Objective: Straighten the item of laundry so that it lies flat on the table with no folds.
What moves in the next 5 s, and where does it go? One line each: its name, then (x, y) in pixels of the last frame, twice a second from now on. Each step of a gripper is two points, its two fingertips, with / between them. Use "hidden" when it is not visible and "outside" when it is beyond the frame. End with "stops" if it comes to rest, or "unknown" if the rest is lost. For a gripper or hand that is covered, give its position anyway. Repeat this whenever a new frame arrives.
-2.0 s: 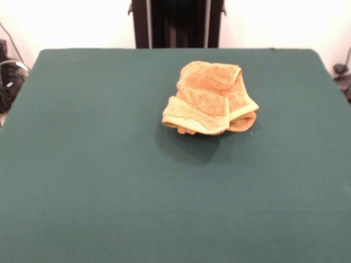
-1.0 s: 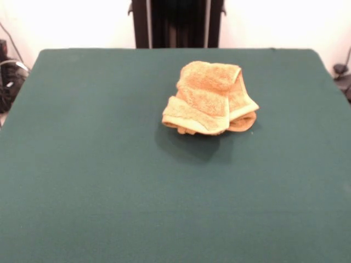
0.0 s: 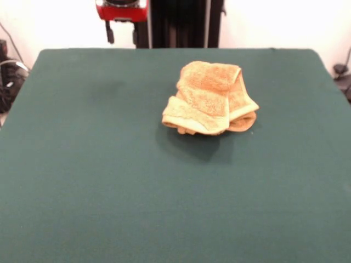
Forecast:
orange towel: (210, 101) (210, 101) (210, 101) (210, 101) (209, 104) (210, 110) (211, 113) (209, 119) (207, 127) (204, 135) (206, 139)
gripper: (134, 42)/(116, 42) (148, 53)/(131, 54) (166, 60)/(149, 61) (175, 76)/(157, 78) (178, 90)/(161, 91) (202, 95)/(184, 97) (212, 98)/(194, 99) (211, 97)/(193, 98) (203, 88)/(183, 88) (208, 93)/(185, 94) (216, 91)/(193, 92)

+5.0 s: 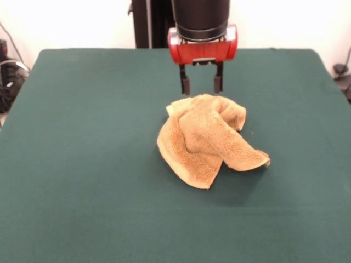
gripper: (216, 91)/(193, 92) (210, 84)/(189, 84) (196, 110)/(177, 108) (198, 111)/(180, 108) (197, 110)/(181, 104) (196, 110)/(180, 104) (196, 82)/(181, 75) (199, 53)/(182, 47) (185, 71)/(167, 65) (178, 82)/(160, 76) (187, 95)/(170, 89)

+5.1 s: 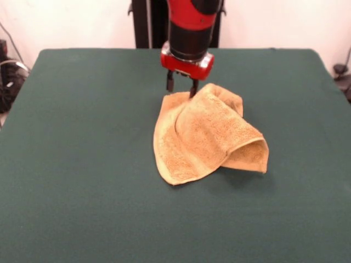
orange towel: (205, 134) (205, 135) (206, 136) (205, 136) (203, 134) (191, 130) (169, 125) (151, 124) (141, 126) (135, 128) (127, 135)
gripper: (190, 97)/(174, 92) (192, 102)/(176, 96) (188, 101)/(187, 100) (188, 101)/(187, 100) (183, 99)/(181, 98) (150, 91)/(148, 90) (123, 87)/(122, 86) (100, 90)/(99, 89) (85, 96)/(83, 95) (77, 100)/(75, 99) (60, 109)/(58, 109)

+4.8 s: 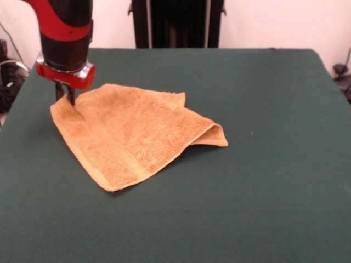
orange towel: (130, 131) (123, 140) (118, 146) (115, 150) stops
gripper: (69, 105)/(67, 105) (51, 115)/(49, 114) (40, 120)/(38, 120) (46, 126)/(22, 121) (49, 120)/(25, 114) (80, 86)/(59, 82) (96, 92)/(76, 88) (115, 100)/(96, 96) (131, 93)/(113, 89) (134, 99)/(116, 94) (137, 104)/(120, 99)

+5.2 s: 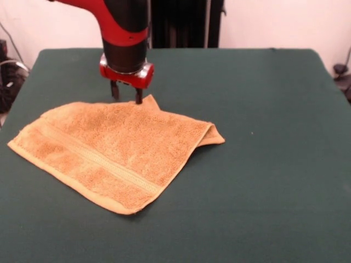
gripper: (137, 104)/(120, 99) (138, 103)/(121, 97) (150, 100)/(132, 95) (148, 102)/(129, 97) (154, 108)/(137, 102) (157, 111)/(140, 105) (157, 110)/(140, 104) (155, 97)/(138, 90) (155, 93)/(140, 86) (155, 93)/(140, 86) (155, 84)/(140, 77)

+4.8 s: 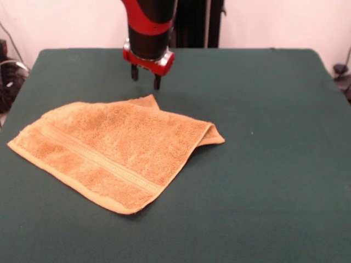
gripper: (155, 87)/(139, 80) (155, 77)/(138, 70) (151, 77)/(135, 70) (144, 78)/(128, 70) (139, 81)/(123, 73) (134, 86)/(118, 77) (137, 89)/(121, 81) (143, 93)/(128, 85) (145, 94)/(130, 86) (153, 96)/(138, 87) (156, 96)/(140, 88)

